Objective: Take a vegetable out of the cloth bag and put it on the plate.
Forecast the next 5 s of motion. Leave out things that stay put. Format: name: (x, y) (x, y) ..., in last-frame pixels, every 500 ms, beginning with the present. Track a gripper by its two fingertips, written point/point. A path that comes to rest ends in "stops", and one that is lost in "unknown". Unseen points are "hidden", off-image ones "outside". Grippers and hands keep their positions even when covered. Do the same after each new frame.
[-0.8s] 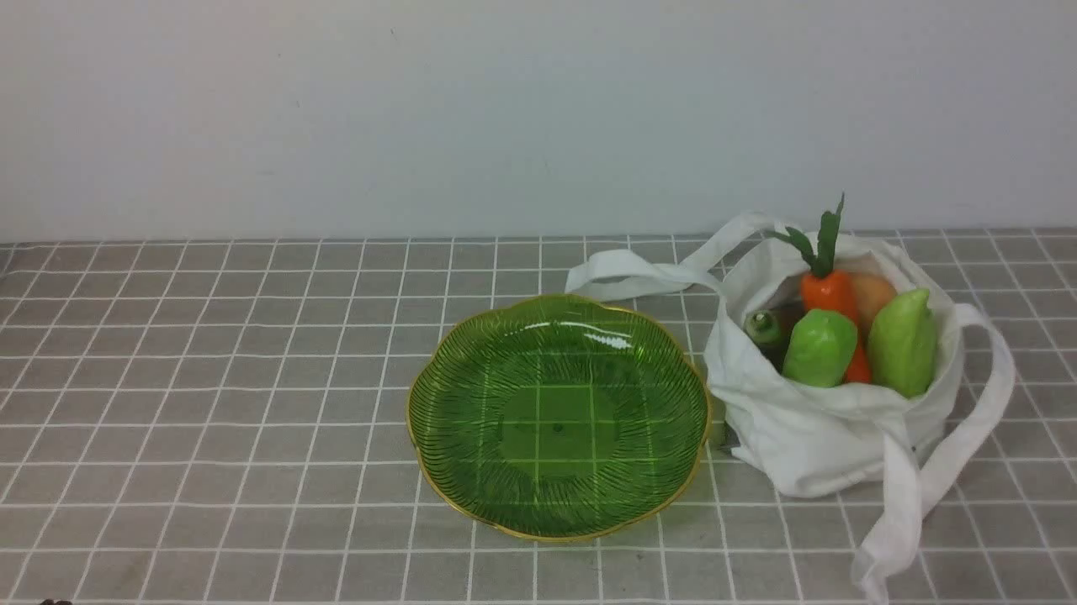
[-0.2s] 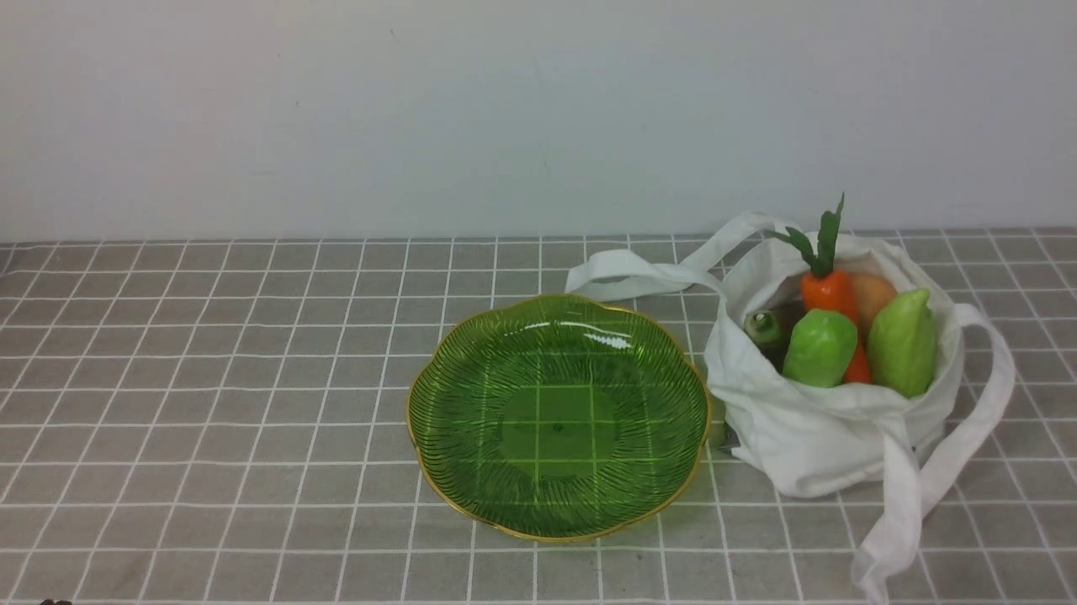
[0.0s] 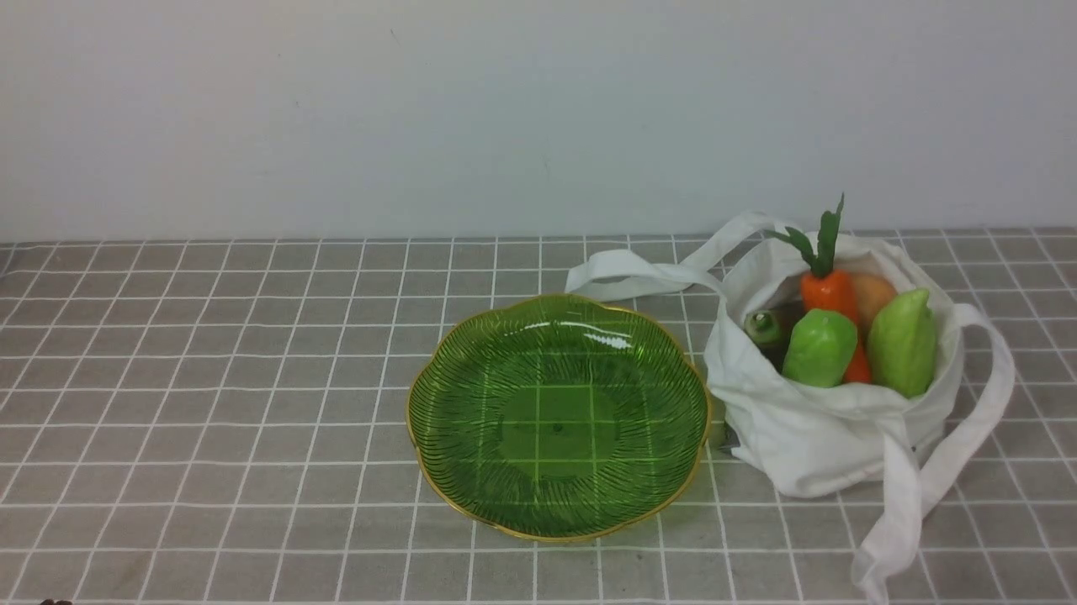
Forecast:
green cucumber: (819, 351) (819, 351) (819, 351) (819, 351) (819, 351) (819, 351) (819, 351) (832, 326) (771, 243) (623, 274) (567, 356)
robot's right gripper: outside outside outside outside outside (827, 310)/(898, 305) (784, 324)/(860, 313) (804, 323)/(850, 314) (816, 154)/(869, 149) (539, 254)/(586, 250) (527, 309)/(592, 299)

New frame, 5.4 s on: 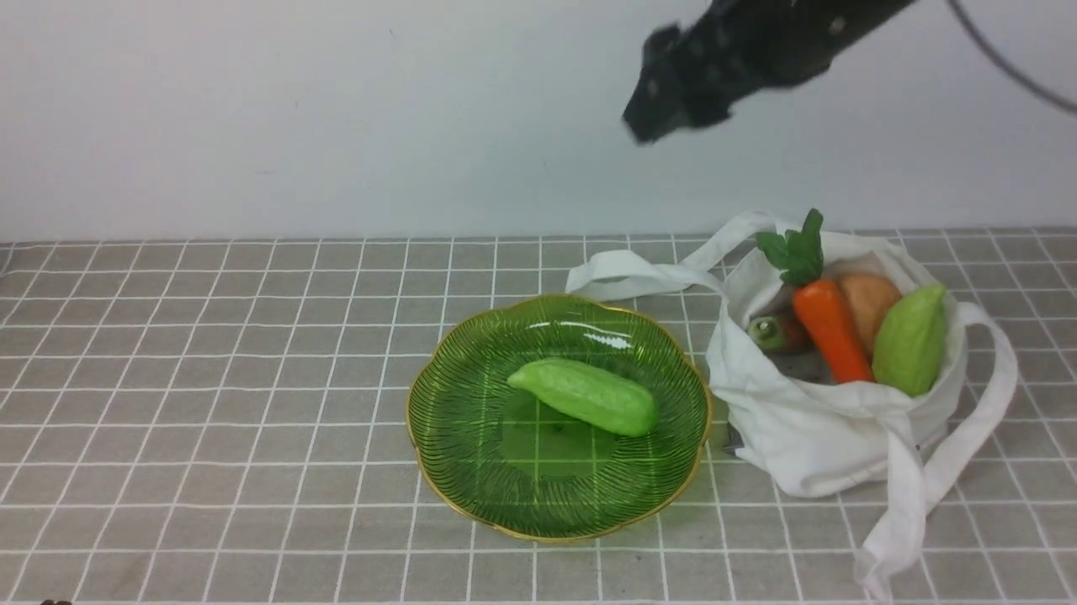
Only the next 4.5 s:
green cucumber: (584, 395) (585, 407) (586, 417) stops
robot's right gripper: (636, 128)/(698, 99) outside outside outside outside outside outside stops

